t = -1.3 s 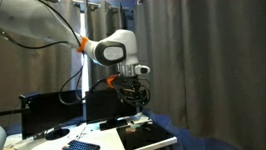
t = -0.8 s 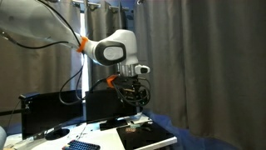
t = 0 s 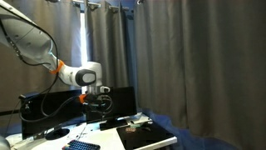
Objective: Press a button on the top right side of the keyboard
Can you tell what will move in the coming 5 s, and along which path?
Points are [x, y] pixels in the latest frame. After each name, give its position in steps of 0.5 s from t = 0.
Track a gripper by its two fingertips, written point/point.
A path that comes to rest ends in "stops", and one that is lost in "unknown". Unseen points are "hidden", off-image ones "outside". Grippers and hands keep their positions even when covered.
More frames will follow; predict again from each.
gripper: [103, 121]/[89, 120] [92, 126]/[78, 126] [93, 125]/[79, 125] [93, 127]/[81, 127] [94, 133]/[84, 132] [93, 138]/[90, 137] [91, 140]/[91, 140] [90, 142]/[90, 142] stops

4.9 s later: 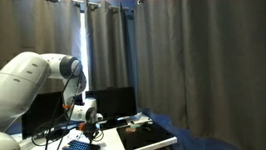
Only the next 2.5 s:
gripper: [91, 142]/[91, 142] [91, 143]/[91, 143] [93, 139]/[92, 139] [97, 132]/[91, 131] [100, 126]/[89, 127] [101, 121]/[89, 123]

